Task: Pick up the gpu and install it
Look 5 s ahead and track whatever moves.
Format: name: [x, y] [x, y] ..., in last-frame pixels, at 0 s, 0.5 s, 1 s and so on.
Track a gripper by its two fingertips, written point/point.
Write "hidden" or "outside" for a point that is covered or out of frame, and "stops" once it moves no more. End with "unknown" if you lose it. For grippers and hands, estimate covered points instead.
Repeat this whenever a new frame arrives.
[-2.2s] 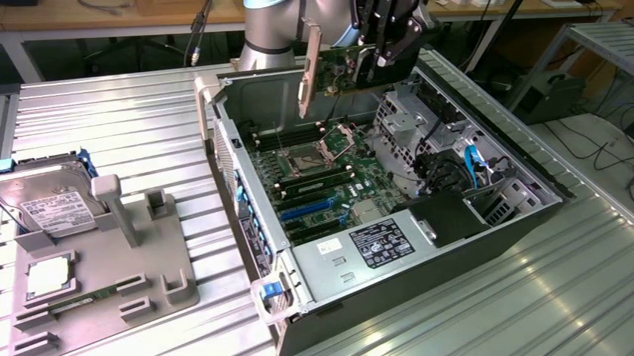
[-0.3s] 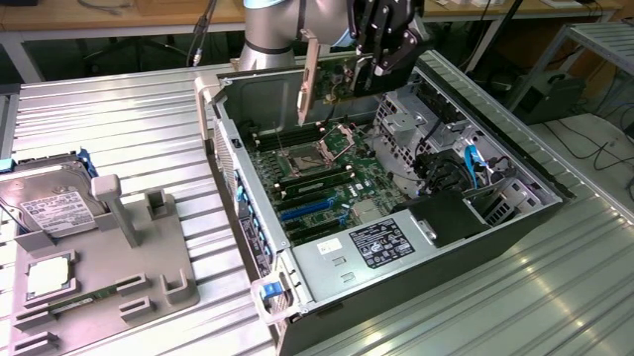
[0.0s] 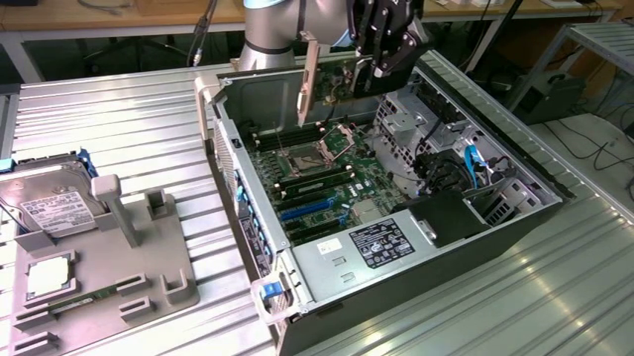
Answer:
green graphics card: [356, 77] [355, 80] [354, 82] [353, 83] [353, 85] [352, 87] [351, 89] [351, 92] [350, 95] [350, 99] [350, 105]
gripper: [362, 78]/[370, 87] [361, 81]/[369, 89] [361, 82]/[369, 91] [360, 84]/[368, 92] [360, 86]/[368, 94] [359, 88]/[367, 96] [359, 90]/[366, 99] [358, 93]/[366, 101] [357, 96]/[365, 104] [357, 98]/[365, 106] [357, 101]/[364, 109]

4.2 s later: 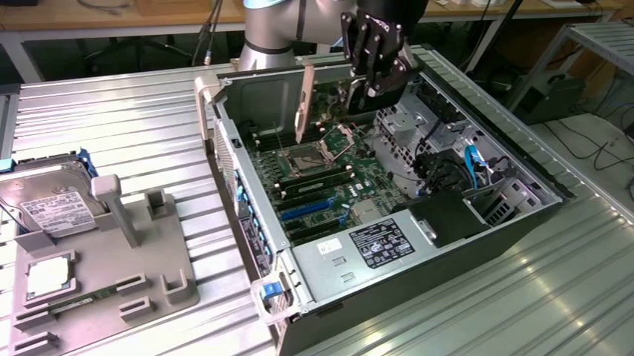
green graphics card: [350, 96] [350, 102] [350, 107] [350, 113] [349, 118] [348, 120] [346, 123] [344, 126] [338, 129] [335, 132] [331, 137]
gripper: [357, 96]/[365, 105] [357, 98]/[365, 107] [357, 103]/[364, 112] [356, 112]/[363, 121] [356, 117]/[363, 126] [355, 120]/[362, 128] [354, 122]/[361, 131] [350, 124]/[357, 133] [344, 127]/[350, 136] [342, 132]/[348, 140] [334, 137]/[340, 146]

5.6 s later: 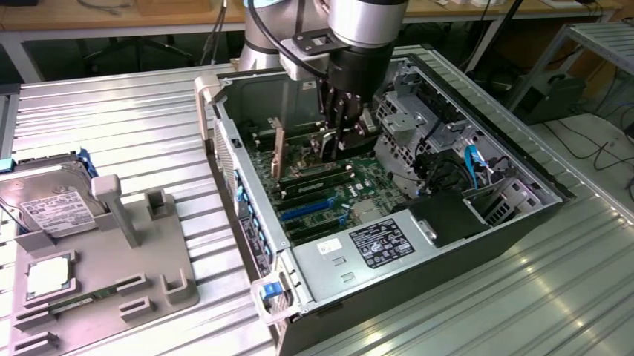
green graphics card: [326, 144] [323, 149] [321, 154] [318, 159] [320, 163] [319, 166] [316, 170] [313, 175] [310, 179] [308, 184] [304, 190]
gripper: [332, 144]/[338, 153] [329, 150]/[335, 159] [327, 154]/[333, 163] [324, 159]/[329, 168] [325, 163]/[331, 172] [323, 166]/[328, 175] [322, 171]/[328, 180] [322, 175]/[327, 184] [319, 178]/[324, 187] [318, 182]/[323, 191] [311, 192]/[316, 201]

